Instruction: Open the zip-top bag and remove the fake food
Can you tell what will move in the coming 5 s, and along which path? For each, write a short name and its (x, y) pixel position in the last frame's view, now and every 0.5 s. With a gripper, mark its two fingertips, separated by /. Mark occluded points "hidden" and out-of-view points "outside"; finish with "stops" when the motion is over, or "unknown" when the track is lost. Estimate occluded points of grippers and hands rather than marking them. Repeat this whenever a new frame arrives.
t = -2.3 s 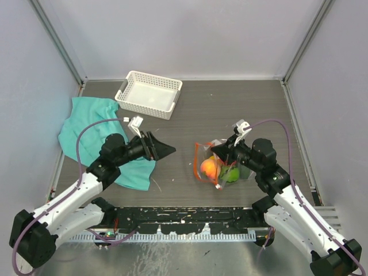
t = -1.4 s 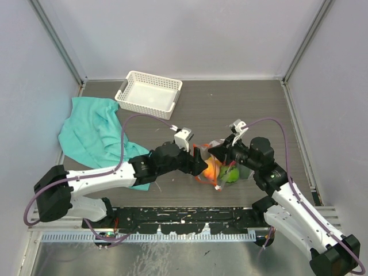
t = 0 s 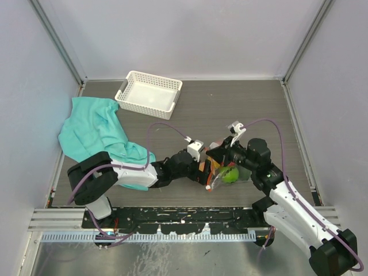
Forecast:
fake peach: (210, 168) (210, 168) (210, 169) (209, 169) (206, 168) (200, 161) (191, 146) (180, 129) (173, 115) (163, 105) (153, 103)
robot's left gripper: (199, 168)/(214, 176) (201, 167)/(215, 176) (206, 166)/(218, 176) (202, 166)/(214, 176) (199, 166)/(210, 171) (195, 162)/(203, 162) (189, 148)/(192, 144) (176, 131)/(179, 125) (168, 121)/(177, 113) (154, 107)/(169, 101) (143, 98)/(159, 99)
robot's right gripper: (207, 151)/(207, 151) (207, 153)/(207, 153) (208, 156)/(208, 156) (211, 157)/(211, 157) stops

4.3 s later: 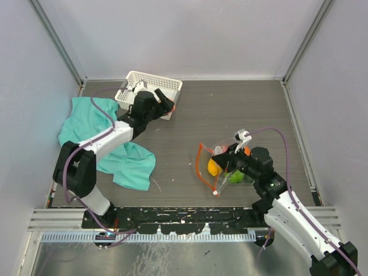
fake peach: (167, 106) (156, 104) (146, 102) (139, 101) hidden hidden hidden (148, 99) stops
robot's left gripper: (159, 111)/(171, 103) (146, 101)/(161, 99) (141, 95)/(154, 100) (139, 86)/(152, 92) (140, 94)/(159, 97) (165, 114)/(177, 112) (182, 131)/(183, 128) (194, 161)/(195, 161) (202, 171)/(205, 176) (206, 170)/(214, 184) (210, 164)/(218, 181)

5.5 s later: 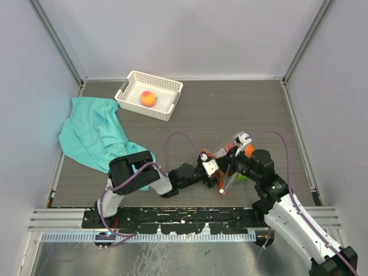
yellow fake lemon: (221, 167) hidden hidden hidden (220, 166) (221, 164) (222, 163) (218, 163) (214, 163) (209, 164) (208, 162)
robot's left gripper: (215, 158)/(224, 174) (219, 151)/(229, 169) (219, 151)/(230, 168) (220, 153)/(228, 165) (212, 155)/(223, 172) (213, 150)/(225, 167) (215, 148)/(227, 163) (219, 153)/(224, 160) (208, 157)/(213, 164) (202, 154)/(209, 163) (200, 156)/(210, 168)
robot's right gripper: (212, 161)/(213, 161) (212, 160)/(212, 159) (212, 159)/(212, 159) (213, 159)/(213, 159) (214, 159)/(214, 159) (214, 160)/(214, 160) (216, 157)/(216, 157) (217, 157)/(217, 157) (211, 160)/(213, 159) (215, 148)/(221, 145) (217, 157)/(218, 157)

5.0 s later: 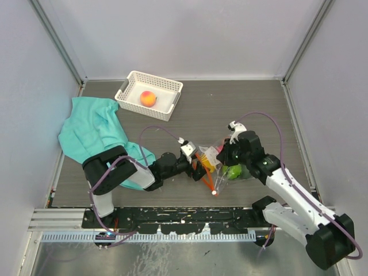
yellow fake lemon: (208, 162) (209, 161) (210, 160) (213, 159) (216, 157) (216, 157) (217, 156) (216, 156) (214, 156) (209, 156) (195, 155)
robot's left gripper: (200, 155)/(210, 168) (205, 151)/(214, 166) (206, 151)/(216, 167) (209, 153)/(215, 162) (205, 154)/(212, 165) (210, 147)/(219, 164) (216, 143)/(226, 160) (217, 149)/(225, 161) (211, 150)/(220, 162) (206, 153)/(215, 163) (195, 156)/(201, 159)
robot's right gripper: (217, 157)/(218, 157) (218, 162)/(218, 162) (217, 163)/(218, 163) (217, 161)/(218, 161) (220, 157)/(221, 156) (226, 154)/(228, 154) (225, 156)/(227, 156) (225, 155)/(227, 155) (223, 149)/(226, 149) (216, 154)/(223, 152) (215, 155)/(223, 154)

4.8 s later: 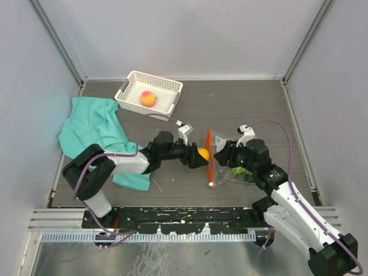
yellow fake lemon: (202, 155) (181, 154) (161, 147) hidden hidden (133, 103) (133, 101) (132, 99) stops
robot's left gripper: (199, 155)/(207, 161) (183, 158)/(188, 157) (149, 146)/(162, 147) (125, 133)/(141, 137) (121, 116)/(137, 122) (128, 104)/(142, 110) (129, 89)/(143, 93) (128, 83)/(142, 86) (124, 91)/(142, 91) (126, 95)/(144, 93) (138, 98)/(155, 94)

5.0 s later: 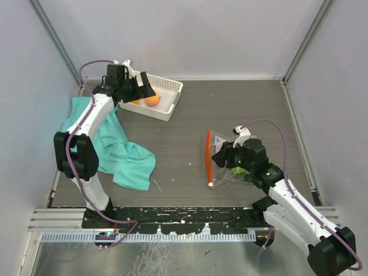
clear zip-top bag with orange zipper: (232, 159) (232, 159) (232, 159) (232, 159) (232, 159) (232, 159) (234, 159) (231, 157) (227, 158) stops
robot's left gripper: (138, 99)/(155, 94) (163, 120)/(168, 113) (185, 134)/(185, 131) (191, 151)/(194, 158) (193, 157)/(198, 172) (184, 155)/(190, 167) (180, 157)/(184, 166) (187, 162)/(191, 170) (202, 155)/(206, 158) (205, 156)/(212, 154) (207, 156)/(216, 151)
robot's right gripper: (212, 157)/(221, 155) (211, 157)/(220, 155) (209, 154)/(219, 152) (207, 149)/(218, 147) (201, 150)/(214, 149) (207, 157)/(219, 155) (216, 155)/(218, 155) (218, 149)/(218, 149) (216, 150)/(216, 149) (214, 151)/(215, 151) (212, 151)/(212, 151)

